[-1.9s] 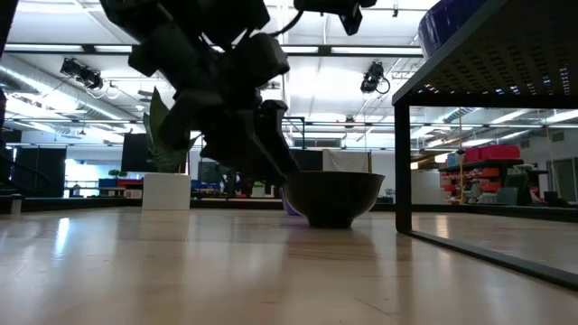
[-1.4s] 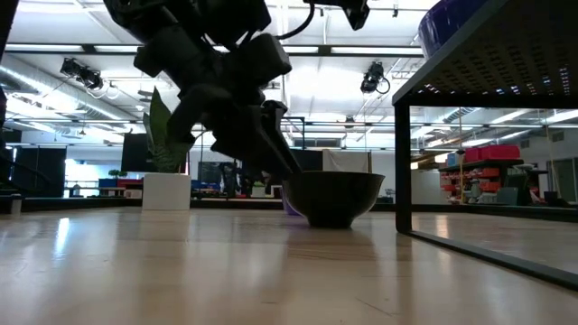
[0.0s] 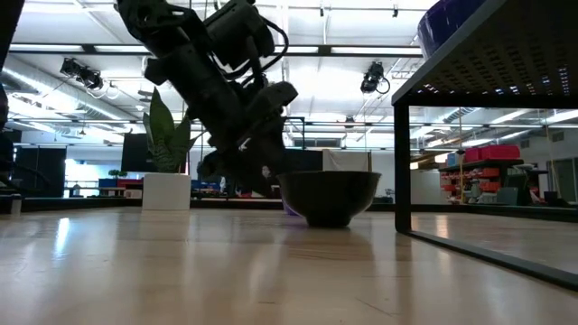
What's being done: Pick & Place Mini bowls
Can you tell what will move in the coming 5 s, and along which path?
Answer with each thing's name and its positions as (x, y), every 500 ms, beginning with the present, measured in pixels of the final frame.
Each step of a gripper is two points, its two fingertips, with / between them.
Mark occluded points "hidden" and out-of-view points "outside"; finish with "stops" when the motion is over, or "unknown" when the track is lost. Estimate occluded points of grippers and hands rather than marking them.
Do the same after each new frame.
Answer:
dark glossy bowl: (329, 198) (320, 193) (303, 144) (293, 61) (294, 50) (294, 50) (296, 52) (310, 69) (333, 38) hidden hidden
robot's left gripper: (273, 195)/(292, 182) (283, 198)/(291, 193) (285, 152)/(285, 151) (272, 71)/(273, 70) (277, 58)/(279, 56) (278, 57)/(279, 56) (279, 57)/(280, 56) (280, 57)/(283, 54) (257, 34)/(265, 19) (243, 69)/(252, 60) (244, 86)/(252, 74)
robot's right gripper: outside outside outside (319, 36)/(322, 47) (308, 55)/(312, 60) (310, 56)/(311, 58) (310, 62)/(316, 68) (314, 65)/(314, 66) (326, 68)/(326, 68) outside outside

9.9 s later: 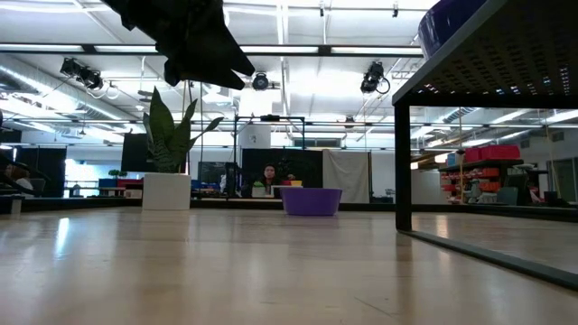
purple plastic bowl: (311, 201) (311, 201) (311, 201) (311, 201) (311, 201) (311, 201) (311, 201) (305, 199) (293, 195) (285, 129) (289, 59)
robot's left gripper: (243, 85)/(252, 72) (243, 85)/(252, 72) (243, 85)/(252, 72) (244, 84)/(253, 71) (310, 142)/(320, 140) (303, 167)/(302, 168) (292, 188)/(292, 192) (291, 190)/(290, 193) (290, 195)/(290, 195) (275, 110)/(275, 110) outside

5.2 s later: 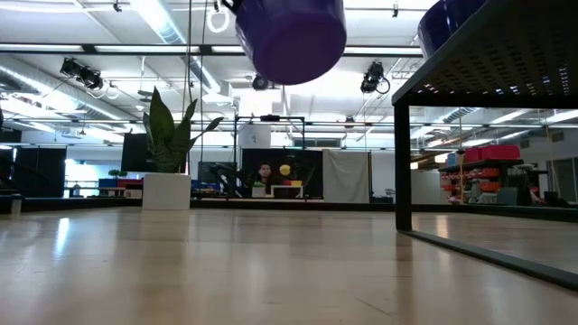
purple plastic bowl: (291, 32) (295, 32) (320, 27) hidden hidden (470, 11) (469, 11) (468, 14) (466, 25) stops
robot's left gripper: outside outside outside (253, 10)/(256, 3) (221, 83)/(222, 76) (213, 78)/(213, 69) (213, 78)/(212, 69) (213, 78)/(212, 69) (213, 78)/(212, 69) (213, 77)/(212, 67) (226, 62)/(225, 52)
robot's right gripper: outside outside/(315, 8) (311, 15)/(310, 15) outside outside outside outside outside outside outside outside

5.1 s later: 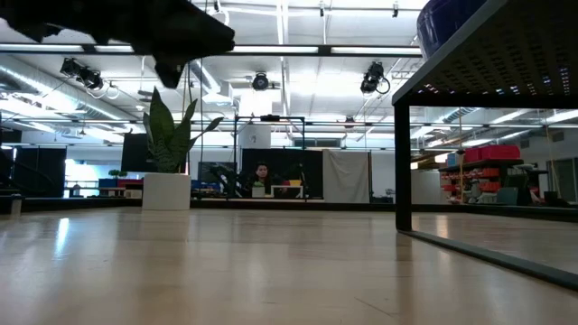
robot's left gripper: (233, 47)/(232, 38) (185, 10)/(185, 8) (151, 38)/(151, 38) (149, 63)/(149, 63) (148, 77)/(147, 74) stops
robot's right gripper: outside outside outside outside outside outside (463, 22)/(463, 22) (455, 49)/(455, 49) (452, 52)/(452, 52) (451, 66)/(451, 66) (448, 73)/(448, 73)

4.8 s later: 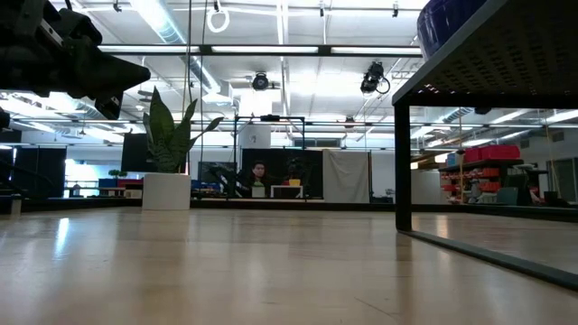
robot's right gripper: (449, 71)/(449, 71) (451, 74)/(451, 74) (455, 71)/(455, 72) (456, 77)/(455, 78) (456, 81)/(454, 83) stops

